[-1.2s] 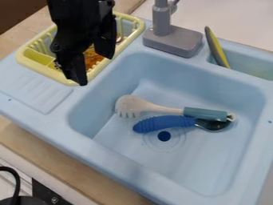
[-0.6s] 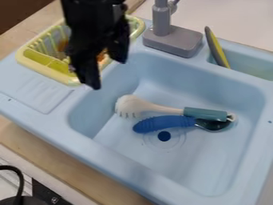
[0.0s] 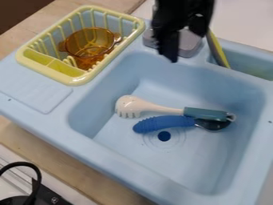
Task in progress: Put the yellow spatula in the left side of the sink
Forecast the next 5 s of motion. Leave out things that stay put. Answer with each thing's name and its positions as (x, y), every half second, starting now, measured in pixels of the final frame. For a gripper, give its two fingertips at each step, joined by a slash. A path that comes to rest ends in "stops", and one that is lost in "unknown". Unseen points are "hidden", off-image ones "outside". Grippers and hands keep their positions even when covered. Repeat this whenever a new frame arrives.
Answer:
yellow and grey spatula: (227, 63) (227, 63) (227, 63) (227, 63) (228, 62) (227, 62) (229, 58) (232, 49) (235, 41) (229, 57) (175, 64)
black robot gripper: (174, 61)/(202, 36) (212, 57)/(240, 34) (222, 59)/(250, 39) (218, 57)/(239, 41) (220, 56)/(234, 44) (219, 57)/(224, 50) (217, 55)/(219, 48) (217, 47)/(218, 38) (218, 38)/(218, 28) (208, 53)/(207, 43) (152, 62)/(150, 52)

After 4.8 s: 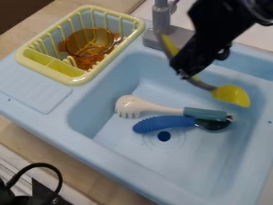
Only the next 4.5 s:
yellow and grey spatula: (204, 77) (132, 44) (79, 22) (69, 27) (66, 33) (76, 40) (81, 47) stops
black robot gripper: (179, 74)/(177, 64) (110, 45)/(109, 35) (60, 24)/(61, 15) (54, 30)/(56, 21) (55, 36)/(57, 28) (66, 43)/(66, 34) (76, 47)/(67, 30) (78, 40)/(64, 18) (91, 52)/(79, 31) (102, 62)/(91, 42)

